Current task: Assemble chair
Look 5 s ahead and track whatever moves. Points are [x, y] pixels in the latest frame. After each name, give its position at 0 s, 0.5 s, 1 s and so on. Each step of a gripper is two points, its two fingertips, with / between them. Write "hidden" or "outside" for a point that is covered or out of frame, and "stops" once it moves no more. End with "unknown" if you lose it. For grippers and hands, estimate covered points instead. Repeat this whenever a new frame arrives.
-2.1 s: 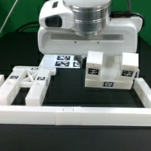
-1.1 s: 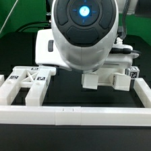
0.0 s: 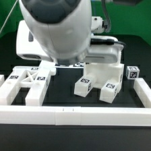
white chair backrest: [26, 84] [26, 84] [26, 84] [26, 84] [26, 84] [26, 84] [26, 84] [25, 84] [25, 84] [26, 66] [29, 42]
gripper: [58, 60]/[86, 61] [55, 60]/[83, 61] [39, 69]/[68, 68] [25, 72]/[56, 73] [22, 81]/[51, 82] [21, 83]/[50, 84] [23, 95]/[52, 97] [24, 97]/[51, 99] [29, 97]/[41, 98] [31, 79]/[44, 79] [40, 49]/[54, 49]

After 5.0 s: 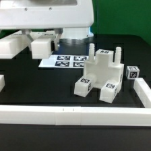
white chair backrest: [29, 42] [36, 40] [44, 38] [79, 34] [93, 33] [97, 35] [105, 38] [109, 40] [107, 39] [106, 39] [106, 43]
gripper: [40, 49]/[54, 49] [39, 59]/[52, 59] [45, 46]/[56, 46] [73, 34]/[85, 34] [92, 40]/[104, 41] [100, 41]/[113, 43] [103, 44]/[116, 46] [114, 47]/[126, 48] [111, 46]/[124, 47] [111, 46]/[123, 48] [109, 49]/[121, 51]

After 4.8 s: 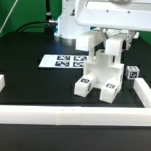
white chair seat with legs: [101, 74] [100, 74] [98, 73] [97, 74] [96, 74] stops
white chair backrest: [106, 40] [104, 47] [102, 55] [100, 57] [99, 56] stops
gripper: [111, 47]/[123, 49] [108, 52]/[120, 54] [107, 60]/[118, 62] [105, 64]/[117, 66] [97, 63]/[121, 67] [94, 63]/[121, 67] [93, 49]/[122, 51] [91, 47]/[120, 47] [79, 39]/[106, 36] [72, 38]/[93, 32] [65, 39]/[84, 31]

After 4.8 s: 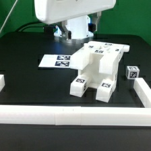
white chair seat with legs: [96, 74] [96, 74] [96, 74] [96, 74] [96, 74] [95, 74] [94, 75] [95, 75] [97, 76] [105, 80] [109, 82]
white chair backrest: [99, 56] [99, 56] [99, 56] [99, 56] [99, 56] [101, 56] [103, 56] [104, 57] [107, 58] [115, 61] [118, 63]
gripper: [69, 38]/[90, 32] [62, 40]/[77, 32] [60, 43]/[75, 35] [61, 51]/[75, 43] [67, 55]/[80, 47] [71, 57]/[85, 48] [71, 56]/[86, 48] [69, 57]/[84, 49] [72, 58]/[89, 50] [75, 63]/[94, 56] [74, 66]/[93, 58]

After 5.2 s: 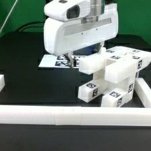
white chair seat with legs: [109, 82] [110, 82] [114, 85] [118, 88] [119, 88] [119, 88] [118, 87] [118, 87] [118, 86] stops
white chair backrest: [118, 63] [120, 63] [125, 66] [129, 68] [130, 68] [130, 68] [131, 68] [131, 68] [132, 67] stops
gripper: [74, 66]/[93, 58] [88, 63]/[107, 56] [93, 65]/[113, 58] [93, 70]/[115, 64] [92, 70]/[114, 64] [96, 60]/[119, 56] [101, 60]/[123, 57] [113, 62]/[136, 59] [117, 64]/[141, 60] [109, 59]/[132, 56] [111, 58]/[132, 55]

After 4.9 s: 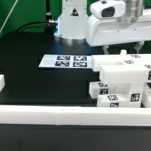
gripper: [111, 58]/[132, 55] [127, 58]/[149, 57] [131, 60]/outside [132, 65]/outside [127, 66]/[148, 64] [125, 67]/[146, 65] [125, 68]/[146, 66] [123, 71]/[143, 69] [123, 73]/[139, 71] [127, 73]/[135, 72] [127, 70]/[136, 69]

